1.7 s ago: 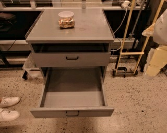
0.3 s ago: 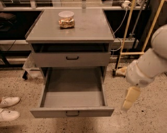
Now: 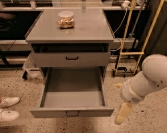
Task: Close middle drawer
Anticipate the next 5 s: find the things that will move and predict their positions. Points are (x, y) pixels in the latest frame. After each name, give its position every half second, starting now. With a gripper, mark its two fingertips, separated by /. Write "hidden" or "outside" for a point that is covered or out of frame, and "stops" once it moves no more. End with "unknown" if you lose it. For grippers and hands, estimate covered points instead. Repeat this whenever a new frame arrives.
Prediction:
gray drawer with black handle: (73, 92) (73, 92) (73, 92) (73, 92) (73, 92) (73, 92) (73, 89) (73, 82) (73, 79) (74, 78) (74, 76)
robot gripper: (117, 123)/(114, 86) (112, 131)/(110, 97) (108, 132)/(107, 103) (105, 132)/(103, 106) (104, 132)/(101, 110) (100, 132)/(98, 111) (93, 129)/(94, 106) (85, 122)/(88, 99) (81, 116)/(85, 95) (80, 112)/(85, 92) (79, 108)/(84, 89)

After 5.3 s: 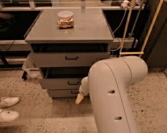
gray drawer with black handle: (73, 74) (73, 74) (73, 73) (73, 71) stops
robot gripper: (77, 103)/(82, 85) (78, 102)/(83, 84) (79, 99)/(85, 82) (81, 97)/(87, 80) (83, 98)/(89, 81) (83, 96)/(91, 79) (80, 91)/(91, 75) (79, 86)/(93, 72) (78, 81)/(94, 69) (81, 77)/(101, 68) (91, 77)/(116, 71)

